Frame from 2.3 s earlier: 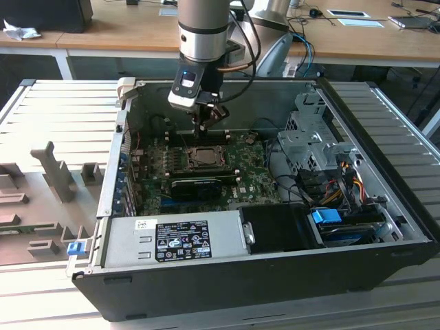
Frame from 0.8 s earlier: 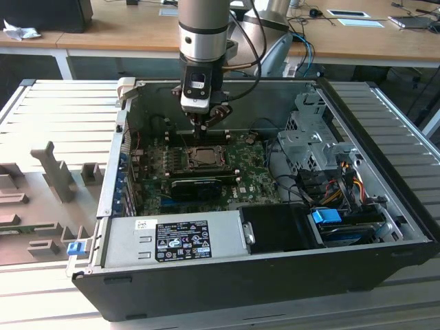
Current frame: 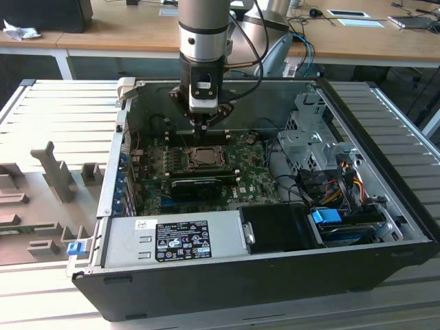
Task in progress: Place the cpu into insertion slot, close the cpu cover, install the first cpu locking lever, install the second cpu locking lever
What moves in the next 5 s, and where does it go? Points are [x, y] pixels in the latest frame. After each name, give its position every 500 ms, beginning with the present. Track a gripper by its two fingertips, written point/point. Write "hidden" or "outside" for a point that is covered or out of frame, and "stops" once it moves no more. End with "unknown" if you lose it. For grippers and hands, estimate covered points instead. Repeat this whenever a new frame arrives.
gripper: [200, 141]/[200, 141] [200, 141]/[200, 141] [200, 141]/[200, 141] [197, 141]/[196, 141] [196, 141]/[196, 141] [196, 142]/[196, 142] [185, 143]/[184, 143] [182, 143]/[181, 143] [176, 144]/[176, 144] [172, 141]/[172, 141] [172, 136]/[172, 136]

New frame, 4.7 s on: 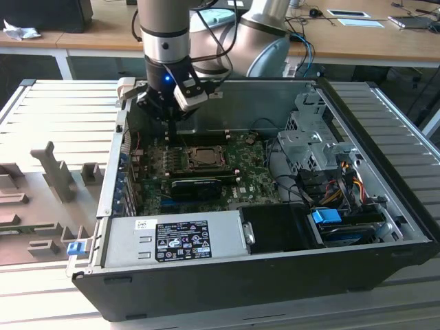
thin metal CPU locking lever: [184, 140] [187, 139] [191, 138] [201, 141] stops
gripper: [172, 139]/[172, 139] [176, 136]/[176, 136] [188, 136]/[187, 136] [195, 136]/[195, 136] [196, 136]/[196, 136] [198, 137]/[198, 137] [200, 140]/[199, 140] stops

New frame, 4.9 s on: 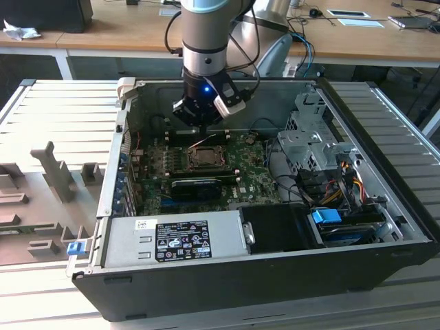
gripper: [202, 141]/[202, 141] [204, 141]/[204, 141] [204, 141]/[204, 141] [205, 141]/[204, 141] [205, 140]/[204, 141] [206, 140]/[205, 140] [208, 141]/[207, 141] [210, 144]/[209, 144] [210, 145]/[210, 145] stops

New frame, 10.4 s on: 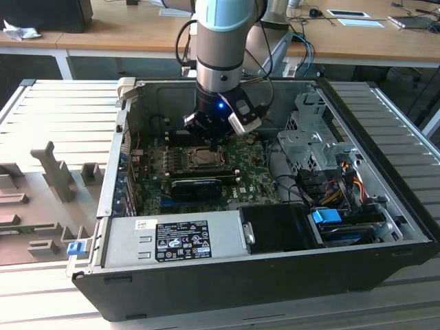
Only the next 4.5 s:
gripper: [214, 153]/[213, 153] [214, 149]/[214, 149] [215, 153]/[215, 153] [216, 162]/[216, 162] [212, 164]/[212, 164] [204, 165]/[203, 165] [199, 169]/[199, 169] [197, 173]/[197, 173] [193, 174]/[193, 174] [191, 174]/[191, 174]

